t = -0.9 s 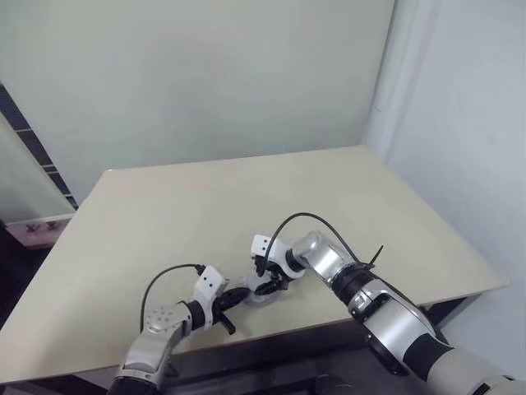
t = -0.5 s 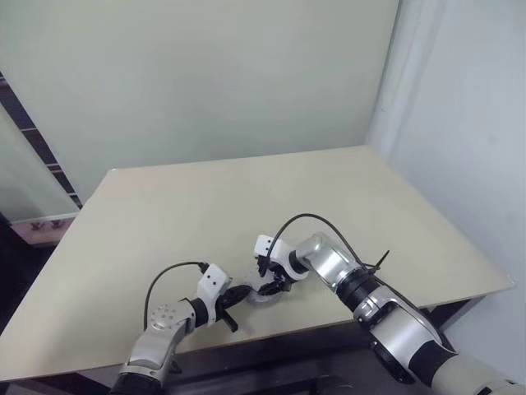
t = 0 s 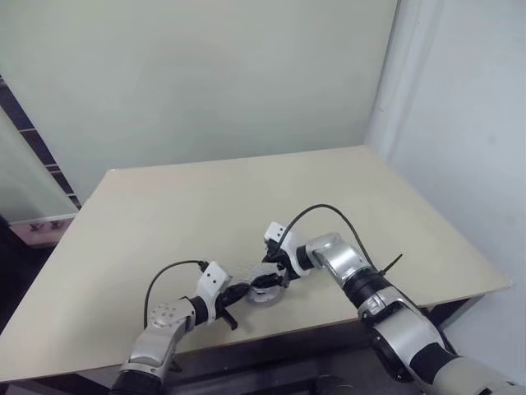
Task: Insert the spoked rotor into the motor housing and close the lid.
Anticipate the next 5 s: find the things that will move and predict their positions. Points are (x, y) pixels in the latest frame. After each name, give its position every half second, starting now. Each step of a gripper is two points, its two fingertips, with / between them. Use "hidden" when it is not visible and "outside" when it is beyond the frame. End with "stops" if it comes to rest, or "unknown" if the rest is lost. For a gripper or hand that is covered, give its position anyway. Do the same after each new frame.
gray round motor housing with lid: (265, 286) (265, 286) (265, 286) (263, 285) (260, 284) (260, 286) (253, 289) (243, 279) (239, 270) (236, 265) (240, 263)
left gripper: (250, 286)/(246, 291) (251, 286)/(247, 291) (251, 286)/(247, 290) (249, 285)/(245, 290) (245, 285)/(240, 288) (244, 289)/(232, 281) (231, 284)/(217, 287) (221, 275)/(219, 285) (226, 264)/(225, 276) (229, 261)/(228, 271) (231, 258)/(231, 268)
right gripper: (251, 285)/(263, 261) (276, 267)/(283, 263) (270, 271)/(288, 281) (264, 271)/(280, 282) (270, 273)/(277, 280) (270, 273)/(275, 281) (265, 277)/(270, 284) (258, 272)/(263, 280) (254, 263)/(260, 272) (253, 259)/(258, 267) (249, 255)/(259, 266)

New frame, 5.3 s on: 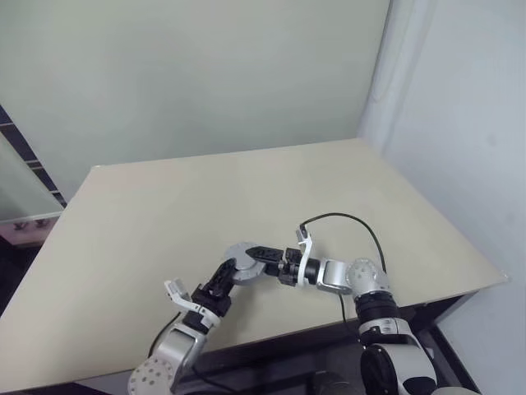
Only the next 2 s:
gray round motor housing with lid: (244, 263) (196, 257) (184, 262) (172, 268) (167, 271)
left gripper: (234, 258)/(234, 268) (193, 253)/(195, 263) (177, 258)/(179, 268) (161, 264)/(164, 273) (149, 268)/(153, 277)
right gripper: (245, 252)/(261, 268) (251, 266)/(270, 257) (249, 272)/(267, 255) (247, 278)/(264, 254) (247, 281)/(263, 254)

